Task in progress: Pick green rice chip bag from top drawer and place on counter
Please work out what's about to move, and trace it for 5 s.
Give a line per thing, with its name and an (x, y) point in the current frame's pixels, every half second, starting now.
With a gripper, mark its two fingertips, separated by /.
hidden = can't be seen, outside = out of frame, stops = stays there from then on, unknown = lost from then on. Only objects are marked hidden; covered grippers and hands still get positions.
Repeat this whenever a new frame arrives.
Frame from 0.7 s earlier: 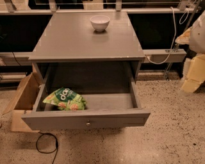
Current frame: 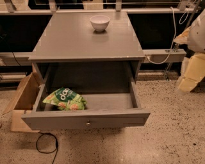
robot gripper: (180, 93)/(177, 84) (143, 94)/(141, 88) (122, 93)/(121, 89) (108, 93)/(108, 89) (93, 100)/(92, 95) (82, 98)/(82, 95) (73, 96)/(74, 93) (66, 98)/(67, 95) (62, 102)/(63, 98) (61, 104)/(62, 100) (64, 101)/(65, 98)

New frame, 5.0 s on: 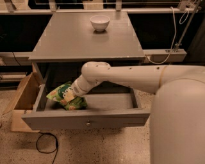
green rice chip bag: (67, 96) (66, 91) (72, 84) (83, 76) (94, 67) (97, 51) (100, 35) (99, 34) (98, 34) (97, 35) (95, 38)
robot gripper: (64, 101)/(65, 98) (63, 95)/(64, 93) (70, 88)/(71, 86) (80, 79)/(81, 78) (91, 71)/(92, 70) (94, 54)/(94, 53) (96, 37)/(97, 37) (95, 35)/(96, 34) (95, 33)/(96, 32) (93, 31)/(94, 30) (91, 30)/(92, 28)

